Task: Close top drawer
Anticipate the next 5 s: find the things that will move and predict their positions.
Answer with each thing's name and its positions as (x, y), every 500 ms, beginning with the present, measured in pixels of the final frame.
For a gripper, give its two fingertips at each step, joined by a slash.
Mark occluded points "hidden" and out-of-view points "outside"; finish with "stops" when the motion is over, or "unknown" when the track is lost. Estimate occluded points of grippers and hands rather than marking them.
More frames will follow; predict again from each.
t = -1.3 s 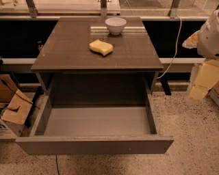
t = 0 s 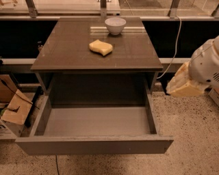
gray top drawer: (97, 113) (97, 113) (97, 113) (97, 113) (97, 113) (97, 113) (97, 111) (97, 106) (98, 105) (98, 101) (98, 98)
robot gripper with yellow fingers: (167, 89)/(169, 93) (153, 108)/(154, 113) (149, 117)/(151, 122) (150, 128)/(152, 132) (150, 139)/(151, 144) (148, 146)/(150, 150) (147, 145)/(149, 149) (147, 140)/(149, 144) (146, 138)/(148, 143) (141, 132)/(142, 136) (135, 125)/(136, 129)

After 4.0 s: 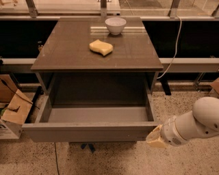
gray top drawer: (98, 105) (98, 101) (98, 98) (98, 94) (98, 89) (98, 85) (98, 85) (98, 83) (98, 81) (98, 79) (99, 77)
robot gripper with yellow fingers: (146, 138)/(148, 143) (141, 132)/(142, 136) (135, 125)/(136, 129) (132, 120)/(132, 124) (129, 115)/(129, 119) (125, 110)/(125, 113) (121, 108)/(121, 111) (117, 104)/(117, 106) (116, 100)/(115, 103) (117, 96)/(113, 106) (118, 92)/(112, 116)

